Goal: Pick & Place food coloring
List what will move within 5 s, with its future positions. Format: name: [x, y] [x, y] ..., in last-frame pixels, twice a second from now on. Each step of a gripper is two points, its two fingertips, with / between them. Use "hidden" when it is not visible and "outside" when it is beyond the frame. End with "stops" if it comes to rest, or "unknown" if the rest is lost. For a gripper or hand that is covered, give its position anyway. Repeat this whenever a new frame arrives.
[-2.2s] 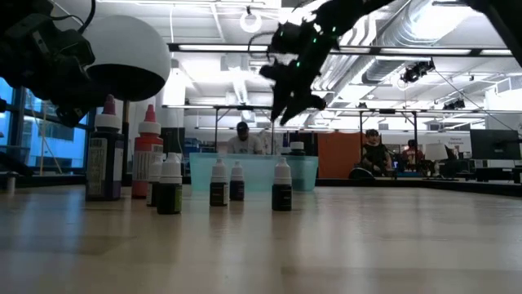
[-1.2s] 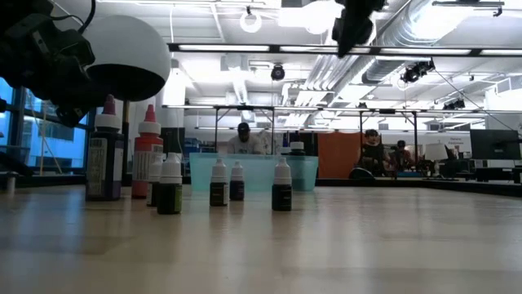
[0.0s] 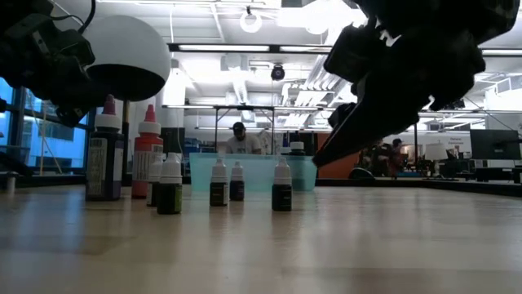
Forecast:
small dark green dropper bottle: [281, 186] [281, 186] [281, 186] [281, 186] [281, 186] [281, 186] [278, 174] [265, 123] [255, 60] [241, 56] [234, 117]
right gripper: [317, 167]/[312, 159] [300, 171]/[297, 163] [290, 173]/[287, 164] [288, 164]/[290, 169] [277, 182]/[282, 183] [266, 200]/[274, 197] [262, 186]/[269, 184] [252, 134]/[259, 134] [245, 64]/[253, 65] [233, 57]/[242, 58] [225, 120]/[237, 120]

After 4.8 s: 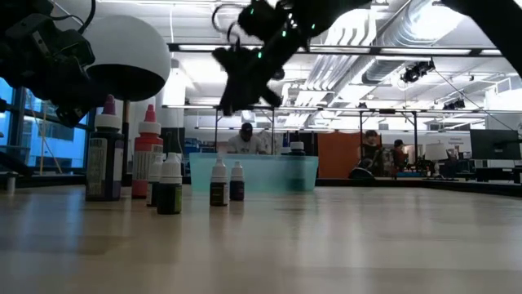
small dark green dropper bottle: [228, 106] [243, 132] [230, 152] [225, 164] [225, 171] [224, 172] hidden hidden hidden hidden hidden
right gripper: [220, 109]/[231, 109] [233, 137]/[245, 137] [221, 154]/[233, 155] [216, 166]/[229, 168] [214, 170]/[230, 173] [206, 153]/[226, 158] [199, 116]/[213, 122] [186, 83]/[194, 92] [169, 79]/[175, 90] [153, 91]/[160, 105] [147, 112]/[158, 121]

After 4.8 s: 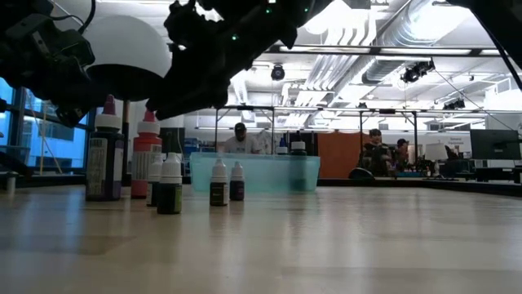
large red food coloring bottle: [147, 157] [146, 157] [146, 157] [146, 157] [146, 157] [146, 157] [155, 156] [182, 112] [217, 74] [237, 84] [246, 124]
right gripper: [147, 107]/[157, 118] [148, 118]/[160, 126] [136, 121]/[154, 127] [135, 121]/[153, 127] [132, 134]/[153, 136] [133, 133]/[151, 135] [141, 134]/[160, 135] [170, 92]/[190, 96] [208, 57]/[225, 60] [229, 67]/[245, 69] [239, 106]/[254, 107]

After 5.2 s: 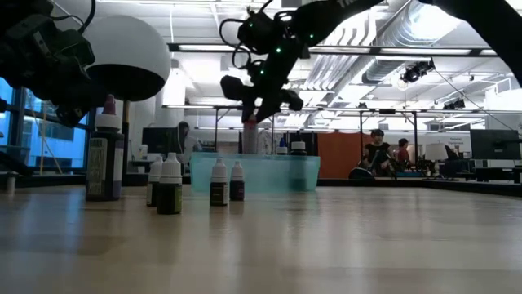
large red food coloring bottle: [250, 140] [254, 143] [250, 155] [255, 161] stops
right gripper: [243, 122]/[258, 122] [246, 127]/[261, 126] [244, 140]/[258, 140] [248, 151]/[263, 150] [249, 153]/[264, 152] [250, 153]/[265, 152] [250, 145]/[266, 145] [250, 135]/[266, 136] [250, 125]/[267, 127] [246, 124]/[260, 125] [241, 125]/[251, 126]

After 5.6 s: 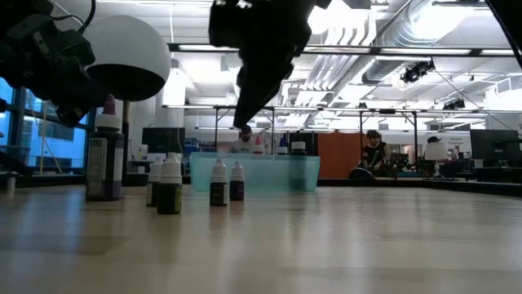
small dark purple dropper bottle: [237, 182] [237, 182] [237, 182] [237, 182] [237, 182] [237, 182] [239, 168] [245, 142] [251, 110] [251, 106] [251, 122]
right gripper: [235, 127]/[241, 127] [235, 144]/[241, 143] [235, 160]/[241, 159] [235, 176]/[241, 173] [233, 186]/[239, 180] [232, 187]/[238, 183] [236, 172]/[241, 169] [241, 144]/[248, 143] [248, 110]/[255, 111] [247, 106]/[256, 107] [246, 122]/[256, 122]

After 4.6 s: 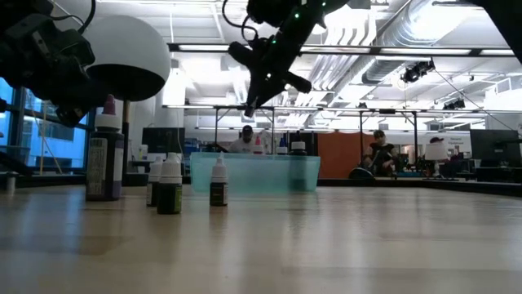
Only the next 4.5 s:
small dark purple dropper bottle: [250, 107] [251, 126] [253, 143] [259, 159] [264, 166] [267, 171] [265, 174] stops
right gripper: [246, 106]/[255, 108] [246, 126]/[256, 126] [249, 144]/[259, 143] [254, 159]/[264, 159] [259, 167]/[269, 167] [262, 172]/[272, 172] [260, 175]/[270, 175] [257, 177]/[269, 178] [254, 177]/[273, 178] [252, 171]/[275, 173]

